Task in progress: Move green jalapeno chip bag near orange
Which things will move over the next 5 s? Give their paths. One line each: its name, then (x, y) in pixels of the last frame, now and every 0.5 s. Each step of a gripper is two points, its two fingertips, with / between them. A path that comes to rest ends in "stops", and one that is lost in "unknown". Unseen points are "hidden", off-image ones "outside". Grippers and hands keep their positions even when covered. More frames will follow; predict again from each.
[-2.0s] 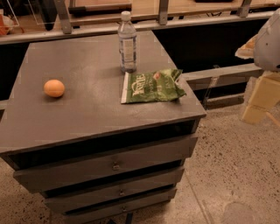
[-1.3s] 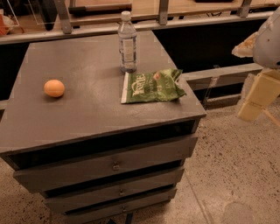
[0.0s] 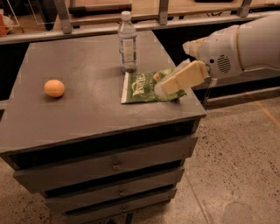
robot gripper: (157, 90)/(185, 47) (165, 95)/(190, 54) (182, 101)/(200, 63) (179, 100)/(199, 61) (161, 98)/(187, 60) (156, 90)/(182, 60) (160, 79)/(177, 63) (172, 81)/(187, 64) (174, 89)/(197, 62) (172, 94)/(201, 61) (167, 95)/(196, 63)

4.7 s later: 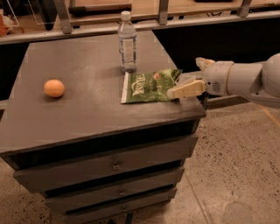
green jalapeno chip bag: (152, 87) (152, 87) (151, 87) (149, 87) (143, 88) (129, 89) (117, 86) (108, 84) (101, 85) (96, 88) (94, 89)
robot gripper: (169, 94)/(197, 61) (166, 95)/(196, 64) (163, 91)/(186, 68) (162, 84)/(172, 73) (161, 78)/(164, 74) (146, 74)/(148, 70) (131, 71)/(134, 67) (120, 68)/(123, 65) (114, 70)/(117, 66) (110, 71)/(113, 67) (106, 77)/(114, 66)

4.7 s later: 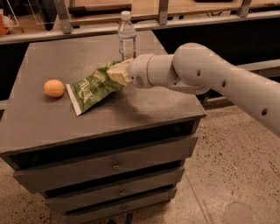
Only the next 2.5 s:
orange: (54, 88) (53, 90) (53, 92) (50, 94) stops
robot gripper: (108, 72)/(111, 68) (104, 80)/(115, 66) (101, 87)/(119, 64) (101, 93)/(130, 60) (117, 90)/(152, 54) (128, 88)/(166, 52)

